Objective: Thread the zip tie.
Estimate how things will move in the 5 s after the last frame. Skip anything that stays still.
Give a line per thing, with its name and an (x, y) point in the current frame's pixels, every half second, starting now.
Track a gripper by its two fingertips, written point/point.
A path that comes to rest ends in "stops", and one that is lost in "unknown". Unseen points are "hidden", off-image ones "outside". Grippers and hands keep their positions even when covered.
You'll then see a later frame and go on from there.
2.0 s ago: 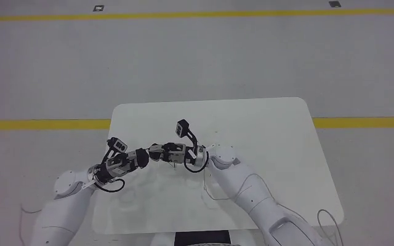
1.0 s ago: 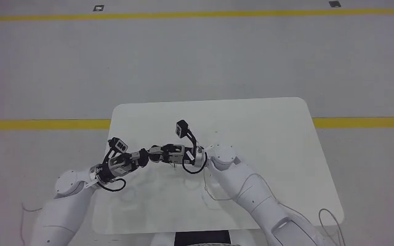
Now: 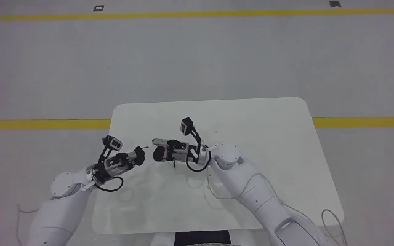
robot's right gripper: (154, 140)/(154, 154) (163, 132)/(161, 153) (163, 132)/(161, 153) (163, 132)/(161, 153) (163, 132)/(161, 153) (157, 138)/(159, 152) (152, 142)/(153, 147) (150, 144)/(151, 147) stops

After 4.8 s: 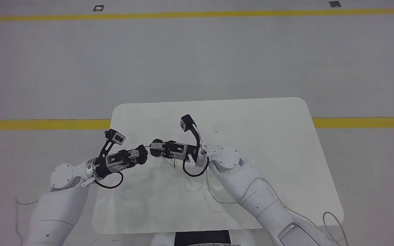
black zip tie: (141, 148) (141, 148) (141, 149) (140, 150) (141, 150) (141, 150) (140, 149) (136, 144) (128, 137) (124, 135) (120, 133)
robot's left gripper: (147, 152)/(147, 152) (150, 155)/(140, 147) (150, 154)/(137, 146) (145, 149)/(145, 149) (148, 151)/(144, 148) (146, 150)/(146, 150) (145, 149)/(145, 149) (142, 145)/(142, 145) (127, 134)/(127, 133) (122, 131)/(122, 131) (122, 131)/(122, 131)
robot's right gripper: (150, 145)/(150, 145) (150, 146)/(150, 146) (149, 148)/(149, 148) (149, 149)/(149, 149) (149, 149)/(149, 149) (149, 149)/(149, 149) (150, 147)/(150, 148) (162, 135)/(162, 151) (162, 135)/(163, 152) (159, 135)/(163, 150) (148, 160)/(178, 157)

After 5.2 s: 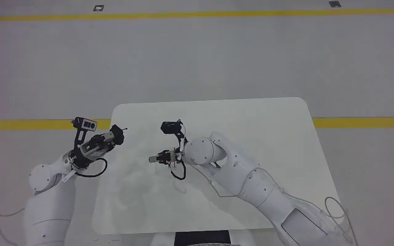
robot's right gripper: (148, 160)/(177, 157) (152, 175)/(181, 156) (151, 179)/(177, 155) (150, 184)/(173, 158) (150, 181)/(169, 153) (155, 172)/(164, 159) (158, 168)/(165, 159) (160, 172)/(165, 165) stops

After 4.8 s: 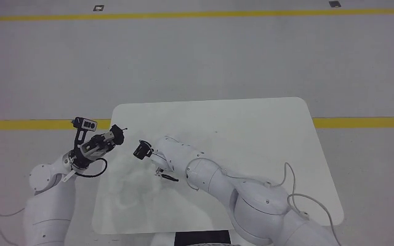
black zip tie: hidden hidden hidden hidden hidden hidden hidden hidden (157, 151) (161, 129) (160, 124)
robot's right gripper: (164, 168)/(168, 161) (159, 175)/(164, 166) (159, 171)/(164, 162) (161, 172)/(165, 166) (162, 168)/(162, 167) (160, 166)/(160, 166) (156, 163)/(156, 163) (156, 158)/(156, 157) (156, 157)/(157, 157) (161, 127)/(161, 127) (162, 122)/(162, 122)

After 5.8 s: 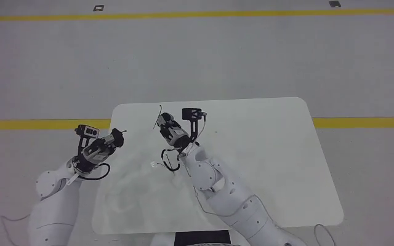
black zip tie: (158, 117) (153, 116) (145, 117) (142, 118) (141, 118) (139, 119) (137, 121) stops
robot's right gripper: (159, 116)/(159, 116) (151, 114)/(152, 114) (146, 116)/(147, 116) (142, 117)/(142, 117) (142, 117)/(143, 117) (140, 118)/(141, 117) (137, 119)/(138, 119) (137, 119)/(137, 119) stops

